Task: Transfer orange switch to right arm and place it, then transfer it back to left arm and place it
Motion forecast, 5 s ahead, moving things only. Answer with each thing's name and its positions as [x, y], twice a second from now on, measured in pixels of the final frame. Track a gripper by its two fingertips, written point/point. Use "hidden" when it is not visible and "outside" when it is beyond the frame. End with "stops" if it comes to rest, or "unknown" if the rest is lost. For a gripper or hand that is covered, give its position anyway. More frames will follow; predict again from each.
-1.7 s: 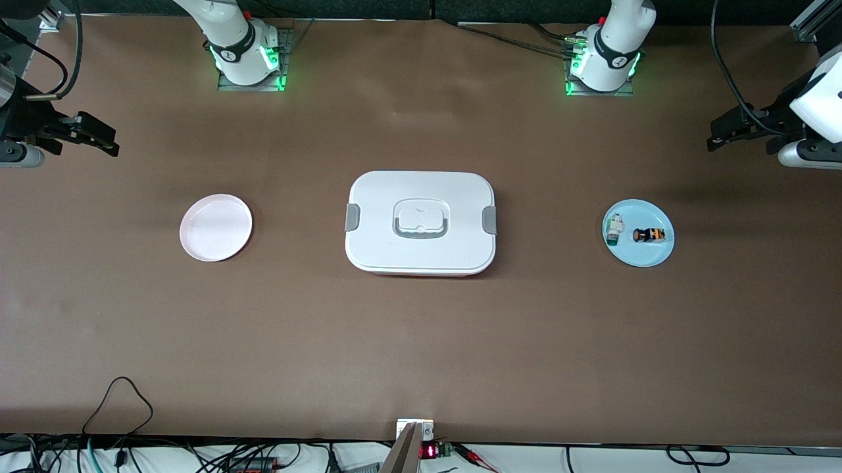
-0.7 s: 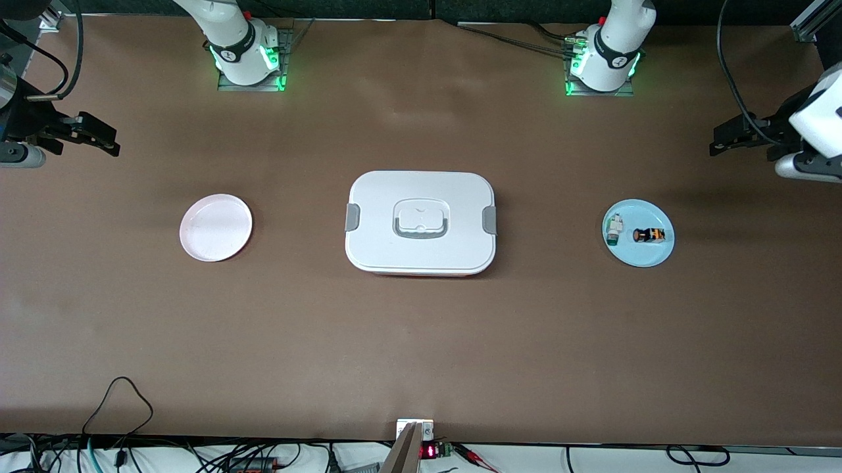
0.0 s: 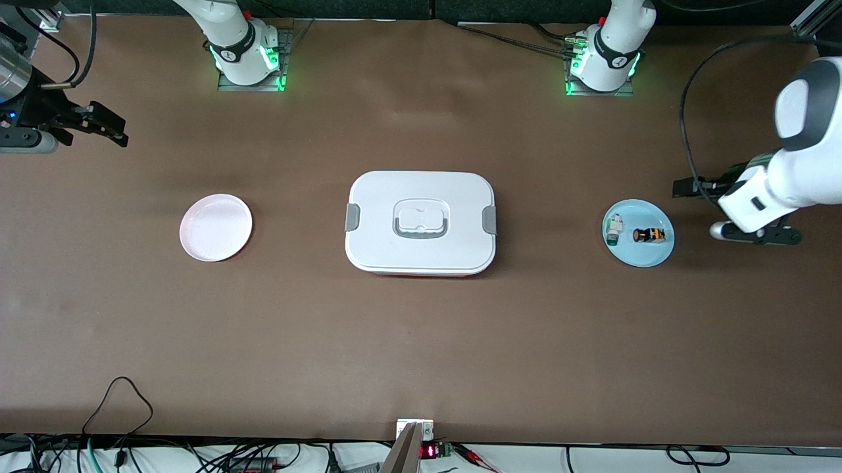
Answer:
orange and black switch: [649, 235] [649, 235] [649, 235] [649, 235] [649, 235] [649, 235] [646, 232] [638, 215] [614, 162] [558, 92] [488, 55]
robot's left gripper: [674, 193]/[718, 197] [654, 217]/[693, 219] [646, 224]/[682, 226] [642, 236]/[677, 237] [637, 235]/[670, 237] [631, 234]/[664, 236] [631, 234]/[656, 237] [625, 216]/[649, 219] [600, 162]/[625, 166] [555, 87]/[585, 87] [450, 32]/[480, 16]
robot's right gripper: [72, 141]/[123, 143] [65, 140]/[116, 142] [54, 136]/[108, 138] [49, 132]/[104, 134] [52, 130]/[106, 132] [54, 128]/[107, 130] [55, 129]/[108, 131] [57, 131]/[110, 133] [67, 141]/[118, 142] [93, 169]/[141, 169] [108, 157]/[147, 152]

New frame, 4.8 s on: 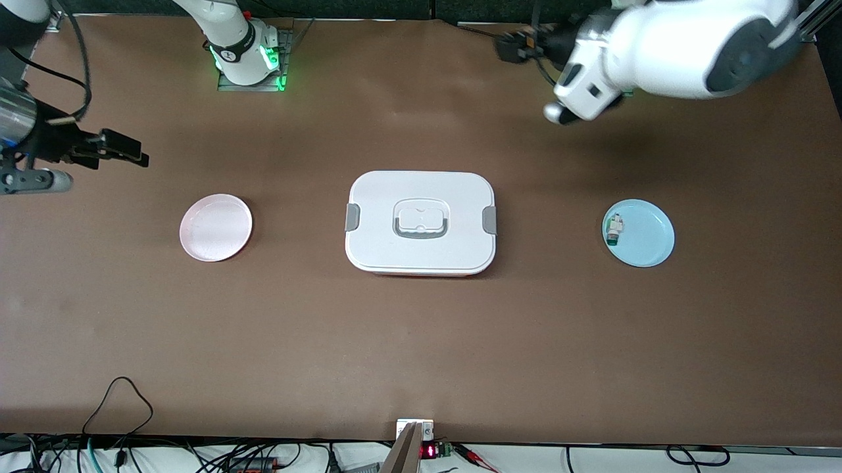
orange and black switch: [509, 47] [461, 65] [412, 82] [390, 92] stops
robot's left gripper: [494, 42]/[526, 33] [415, 62]/[438, 35] [377, 104]/[393, 68] [378, 109]/[392, 72] stops
robot's right gripper: [99, 163]/[145, 161] [138, 152]/[167, 140] [183, 158]/[198, 137] [230, 156]/[229, 130] [280, 150]/[271, 120] [327, 140]/[311, 111] [358, 136]/[348, 106] [400, 114]/[390, 83] [397, 107]/[388, 78] [397, 103]/[389, 76] [398, 99]/[392, 76]

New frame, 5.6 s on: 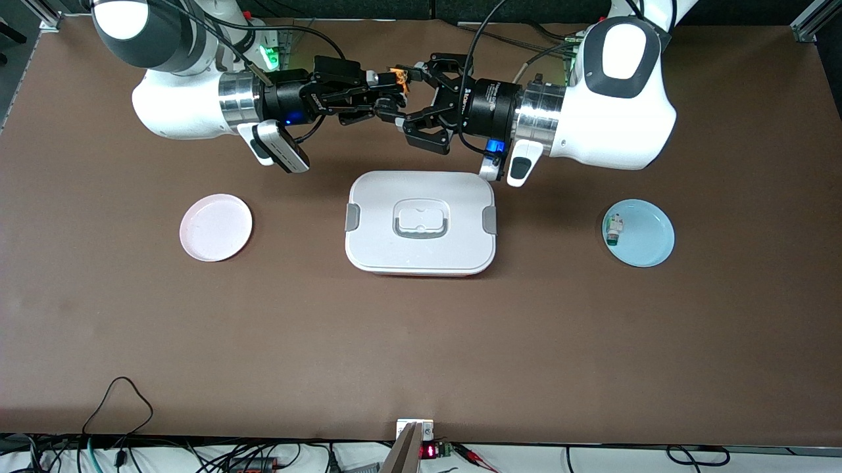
orange and black switch: [393, 95] [393, 96] [390, 95] [375, 101] [341, 117] [302, 137] [272, 159] [232, 186] [223, 198] [214, 209] [211, 217]
robot's left gripper: [381, 111]/[395, 73] [382, 118]/[397, 75] [386, 130]/[404, 77] [386, 130]/[404, 77] [382, 108]/[409, 68] [387, 73]/[431, 71] [464, 94]/[512, 106] [544, 126]/[595, 134] [600, 135]/[655, 141] [665, 154]/[721, 162] [683, 157]/[736, 161]
robot's right gripper: [400, 94]/[397, 81] [400, 96]/[397, 83] [400, 95]/[397, 82] [387, 100]/[383, 87] [350, 113]/[347, 99] [307, 138]/[309, 126] [266, 163]/[274, 150] [214, 198]/[221, 184] [202, 221]/[208, 207] [196, 231]/[200, 218] [196, 234]/[199, 222]

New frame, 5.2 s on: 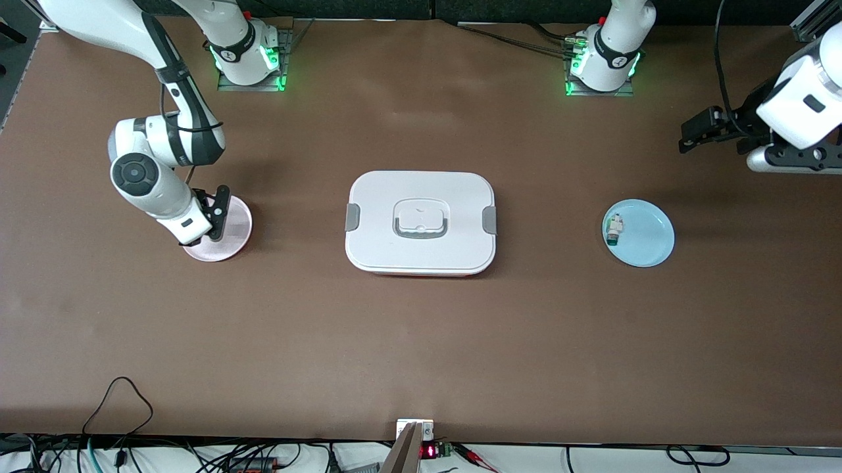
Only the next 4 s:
robot's left gripper: [681, 148]/[734, 150] [702, 142]/[755, 148] [717, 142]/[773, 148] [703, 139]/[760, 147] stops
robot's right gripper: [201, 234]/[204, 222] [207, 227]/[209, 215] [203, 226]/[206, 214] [189, 243]/[203, 213] [177, 239]/[210, 213] [166, 214]/[208, 202] [108, 174]/[158, 175] [48, 180]/[98, 188] [58, 184]/[107, 190]

